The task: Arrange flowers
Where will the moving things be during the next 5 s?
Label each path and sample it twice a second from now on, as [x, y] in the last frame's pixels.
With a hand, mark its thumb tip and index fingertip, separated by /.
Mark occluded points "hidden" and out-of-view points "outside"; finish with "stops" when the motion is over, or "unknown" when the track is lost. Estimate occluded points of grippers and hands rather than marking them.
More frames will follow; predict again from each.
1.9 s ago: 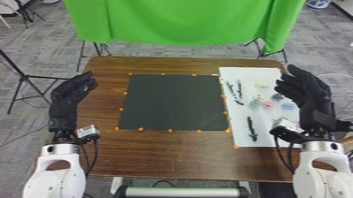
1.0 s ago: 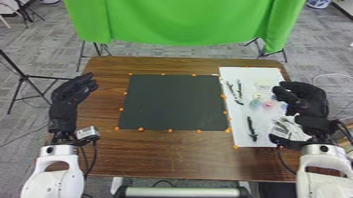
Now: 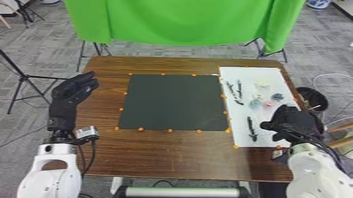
right robot hand: [260, 125]/[274, 114] [253, 138]/[265, 127] [252, 135]/[263, 129] [250, 133]/[260, 131] [249, 132]/[256, 134] [248, 131]/[255, 134] [246, 130]/[255, 130] [245, 127]/[255, 126] [238, 126]/[253, 127] [243, 132]/[251, 135] [243, 136]/[248, 139]

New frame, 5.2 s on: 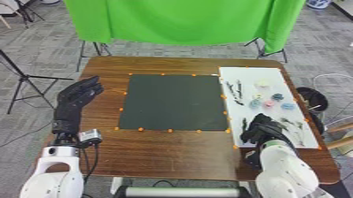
dark green leafy sprig: [244, 130] [250, 125] [255, 120] [260, 115] [230, 106] [199, 100] [174, 103] [162, 108] [159, 102] [153, 99] [147, 106]
left robot hand: [94, 92]/[99, 77] [94, 92]/[99, 77] [94, 92]/[99, 77] [94, 92]/[99, 77] [74, 90]/[77, 76] [66, 94]/[69, 81] [78, 102]/[82, 91] [91, 103]/[95, 93] [96, 101]/[101, 90] [103, 96]/[107, 86] [103, 96]/[107, 86]
right robot hand: [241, 137]/[246, 139] [246, 131]/[250, 133] [251, 125]/[254, 128] [256, 119]/[259, 123] [226, 109]/[229, 112] [195, 104]/[198, 107] [171, 107]/[174, 110] [160, 111]/[163, 114] [157, 105]/[160, 108] [150, 102]/[154, 105] [145, 109]/[148, 112]

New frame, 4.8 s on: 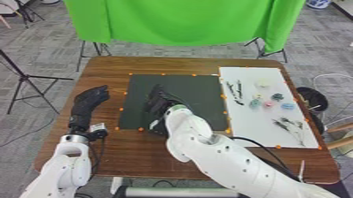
dark green leafy sprig: [148, 105] [147, 109] [146, 115] [145, 116] stops
left robot hand: [103, 96]/[107, 86] [103, 96]/[108, 86] [104, 96]/[108, 86] [104, 96]/[109, 86] [105, 96]/[109, 86] [102, 96]/[107, 86] [80, 94]/[83, 84] [72, 101]/[75, 90] [72, 105]/[75, 93] [76, 105]/[79, 93] [80, 105]/[82, 94]
right robot hand: [145, 107]/[149, 110] [145, 112]/[148, 114] [144, 119]/[148, 121] [143, 120]/[148, 121] [139, 123]/[147, 121] [140, 114]/[148, 110] [194, 59]/[209, 62] [272, 67]/[297, 81] [303, 105]/[326, 115] [297, 125]/[317, 131] [292, 132]/[309, 137]

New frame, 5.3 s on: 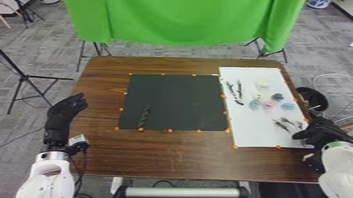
three-branched light green sprig: [291, 130] [274, 116] [256, 102] [232, 91] [187, 95] [173, 107] [169, 109] [169, 111] [168, 114] [168, 116] [168, 117]
left robot hand: [81, 105]/[83, 94] [79, 104]/[82, 92] [78, 102]/[81, 91] [76, 101]/[79, 89] [75, 101]/[77, 89] [75, 102]/[78, 90] [76, 102]/[78, 90] stops
right robot hand: [292, 137]/[303, 140] [277, 123]/[286, 126] [261, 109]/[269, 113] [238, 98]/[245, 103] [192, 104]/[200, 107] [178, 113]/[185, 117] [175, 115]/[182, 119] [172, 114]/[179, 120] [169, 114]/[176, 122] [169, 108]/[176, 117] [171, 99]/[178, 109]

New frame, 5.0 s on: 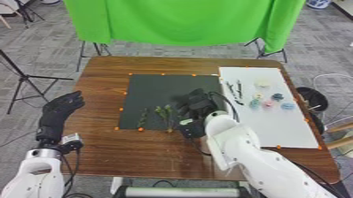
forked dark green sprig: [236, 92] [236, 92] [236, 92] [236, 92] hidden [236, 92] [236, 92] [236, 93] [222, 94] [210, 95] [206, 101]
right robot hand: [171, 99]/[178, 109] [161, 111]/[164, 129] [160, 116]/[165, 133] [164, 109]/[168, 127] [192, 81]/[206, 91] [214, 79]/[231, 81] [221, 92]/[236, 91] [228, 102]/[235, 97] [227, 93]/[231, 95] [213, 84]/[219, 87] [204, 93]/[210, 95]

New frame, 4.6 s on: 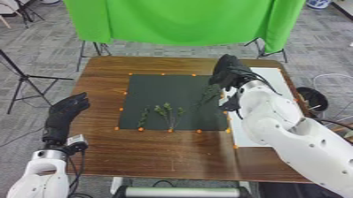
forked dark green sprig: [208, 96] [206, 103] [206, 106] [209, 105] [211, 106] [215, 107] [215, 105] [209, 100] [196, 113] [193, 121] [198, 119]
right robot hand: [210, 82]/[216, 86] [202, 96]/[209, 98] [188, 105]/[203, 105] [196, 103]/[205, 105] [203, 103]/[208, 105] [207, 105]/[212, 108] [209, 103]/[213, 105] [205, 93]/[210, 94] [195, 105]/[199, 108] [193, 114]/[197, 116] [197, 112]/[201, 113]

